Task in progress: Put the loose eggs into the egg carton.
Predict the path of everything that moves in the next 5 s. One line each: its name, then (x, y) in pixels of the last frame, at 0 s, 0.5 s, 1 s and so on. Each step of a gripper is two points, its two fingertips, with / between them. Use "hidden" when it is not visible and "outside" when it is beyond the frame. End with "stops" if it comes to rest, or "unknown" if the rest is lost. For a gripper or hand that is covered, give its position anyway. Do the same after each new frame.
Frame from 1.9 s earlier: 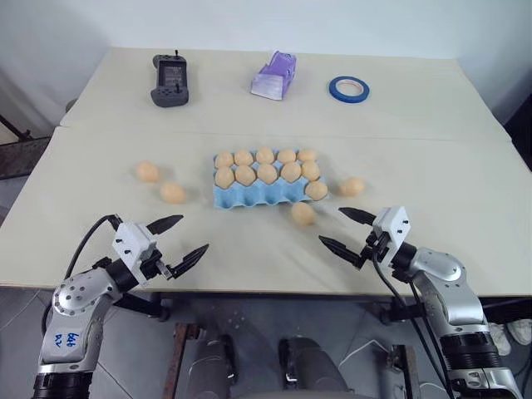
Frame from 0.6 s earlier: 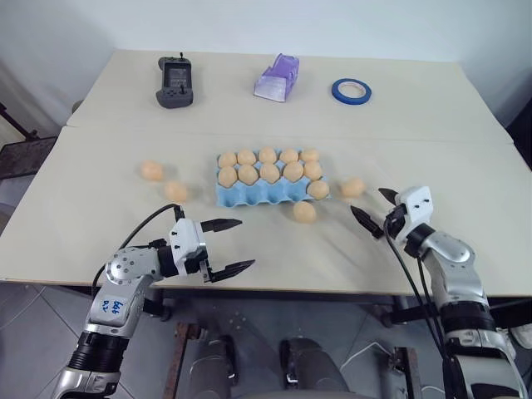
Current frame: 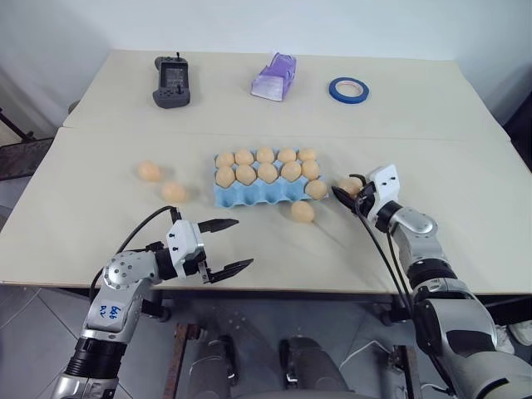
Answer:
brown egg: (350, 187) (322, 166) (273, 189) (271, 190) (269, 191) (279, 192) (293, 192) (301, 193) (296, 192) stops
brown egg: (303, 212) (301, 211) (306, 213) (304, 213) (303, 213) (305, 214) (308, 215) (308, 214) (304, 213) (299, 213) (288, 210)
left gripper: (239, 221)/(254, 259) (224, 216)/(242, 251) (208, 218)/(229, 249) (211, 218)/(231, 249) (214, 218)/(234, 249) (216, 216)/(236, 248) (219, 214)/(238, 247) (224, 214)/(241, 247) (226, 216)/(241, 249) (217, 217)/(235, 251) (210, 218)/(229, 251)
right gripper: (349, 175)/(332, 186) (319, 150)/(301, 169) (281, 167)/(262, 193) (275, 172)/(258, 195) (269, 178)/(254, 197) (292, 182)/(278, 202) (322, 185)/(305, 211) (361, 204)/(340, 233) (344, 206)/(325, 233) (318, 206)/(294, 233) (296, 202)/(272, 226)

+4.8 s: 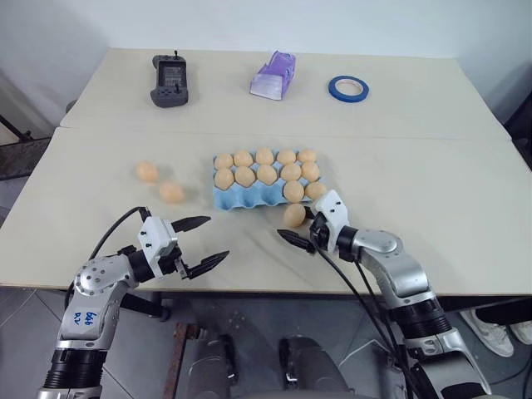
brown egg: (294, 191) hidden hidden (298, 188) hidden hidden (300, 187) (300, 187) (301, 188) (303, 188) (306, 187)
brown egg: (294, 215) (279, 203) (263, 191) (254, 193) (254, 192) (252, 193) (269, 191) (277, 191) (278, 191) (281, 191) (283, 191)
brown egg: (172, 193) (172, 193) (173, 193) (171, 193) (170, 193) (170, 193) (170, 193) (170, 193) (171, 193) (176, 192) (195, 188)
blue egg carton: (268, 180) (270, 179) (272, 178) (272, 177) (271, 176) (271, 176) (272, 177) (271, 177) (273, 177) (276, 177) (278, 177)
left gripper: (211, 218)/(229, 251) (209, 219)/(229, 251) (208, 219)/(229, 251) (202, 220)/(223, 251) (205, 217)/(227, 250) (206, 218)/(228, 250) (207, 218)/(229, 249) (180, 222)/(207, 249) (149, 210)/(182, 230) (154, 184)/(188, 196) (190, 176)/(216, 188)
right gripper: (303, 206)/(277, 230) (287, 196)/(265, 219) (271, 186)/(254, 207) (277, 182)/(260, 208) (263, 177)/(244, 201) (255, 180)/(243, 193) (270, 178)/(259, 192) (297, 185)/(285, 209) (311, 197)/(299, 232) (302, 204)/(291, 242) (303, 204)/(290, 241)

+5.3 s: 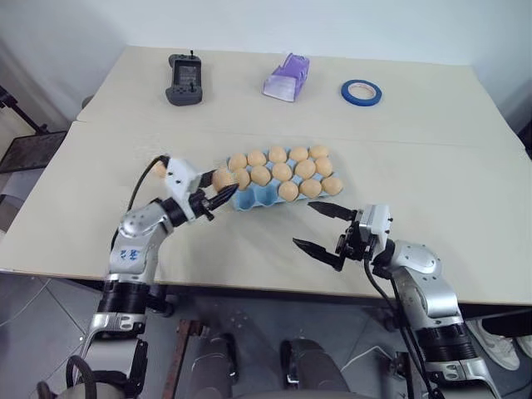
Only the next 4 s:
brown egg: (223, 180) (264, 180) (261, 194) stops
brown egg: (160, 169) (157, 169) (155, 169) (157, 169) (154, 169) (172, 172) (205, 178) (230, 188) (237, 197)
left gripper: (219, 170)/(239, 185) (256, 162)/(275, 181) (216, 147)/(241, 173) (124, 198)/(161, 212) (129, 163)/(164, 170) (161, 154)/(190, 163) (200, 165)/(221, 180) (223, 175)/(240, 197) (213, 179)/(231, 208)
right gripper: (308, 204)/(292, 239) (323, 201)/(304, 234) (324, 201)/(304, 235) (299, 196)/(285, 232) (291, 191)/(278, 228) (292, 190)/(278, 227) (296, 193)/(281, 228) (300, 193)/(283, 228) (304, 197)/(287, 232)

